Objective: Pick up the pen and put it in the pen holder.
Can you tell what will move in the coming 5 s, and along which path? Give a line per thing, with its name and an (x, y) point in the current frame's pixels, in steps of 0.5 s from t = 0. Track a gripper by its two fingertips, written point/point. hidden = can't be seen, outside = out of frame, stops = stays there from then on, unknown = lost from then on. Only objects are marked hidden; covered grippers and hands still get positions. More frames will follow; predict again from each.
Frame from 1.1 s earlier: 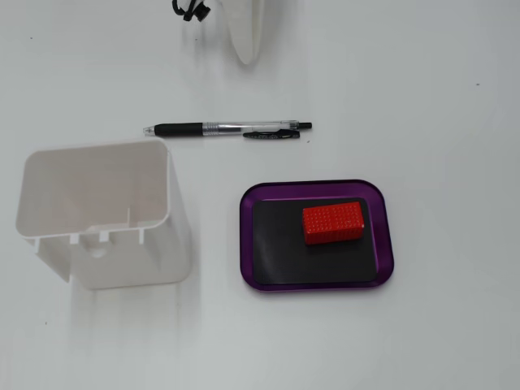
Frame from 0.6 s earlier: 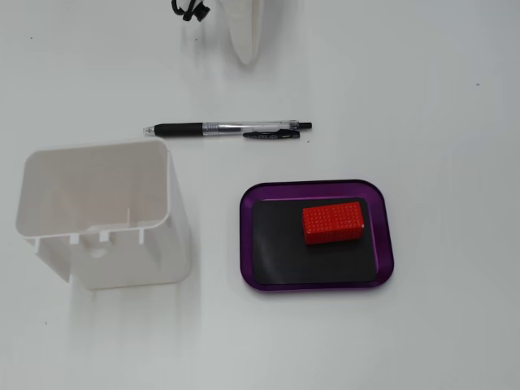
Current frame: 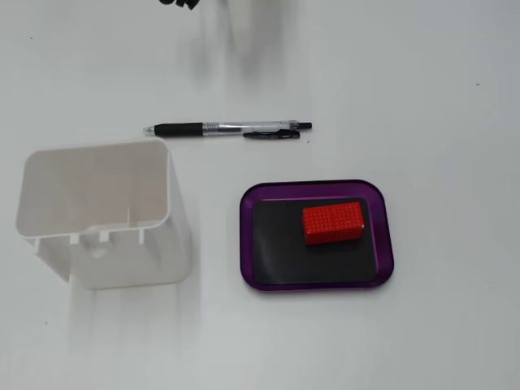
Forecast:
black and clear pen: (228, 128) (228, 128) (228, 128) (228, 128) (231, 127) (239, 115) hidden (182, 106) (152, 158) (130, 195) (128, 197)
white robot gripper: (243, 52)/(250, 47) (236, 34)/(241, 27) outside (238, 134)/(238, 107) (239, 147)/(239, 119) (241, 125)/(240, 112) outside (156, 112)/(185, 102) (128, 162)/(158, 152) (112, 191)/(141, 183) (115, 185)/(144, 178)

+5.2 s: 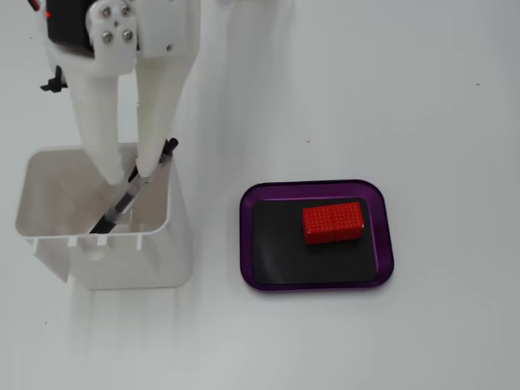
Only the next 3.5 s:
white robot gripper: (116, 183)/(145, 175) outside outside outside (238, 70)/(249, 63) (244, 66)/(252, 60) stops

